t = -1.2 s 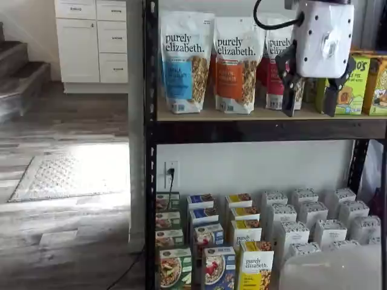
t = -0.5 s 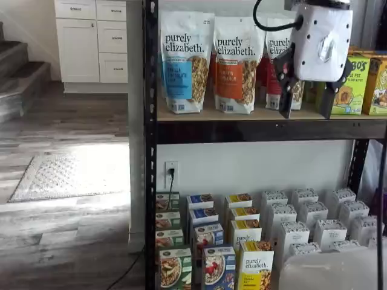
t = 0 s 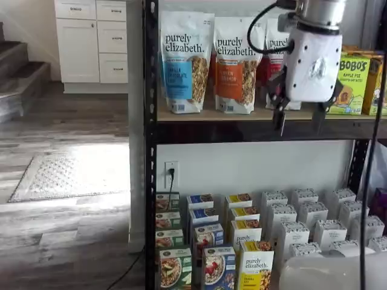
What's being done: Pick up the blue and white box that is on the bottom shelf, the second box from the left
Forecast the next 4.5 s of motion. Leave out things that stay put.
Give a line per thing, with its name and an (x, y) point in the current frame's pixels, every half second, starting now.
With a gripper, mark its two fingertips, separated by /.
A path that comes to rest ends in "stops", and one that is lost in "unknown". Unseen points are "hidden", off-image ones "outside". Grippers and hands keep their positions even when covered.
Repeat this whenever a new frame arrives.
robot gripper: (279, 135)/(317, 134) (269, 160)/(306, 160) (258, 185)/(294, 185) (251, 208)/(285, 206) (242, 220)/(276, 217) (236, 236)/(270, 232) (229, 249)/(262, 244) (222, 261)/(254, 256) (220, 267)/(249, 263) (220, 270)/(248, 266)

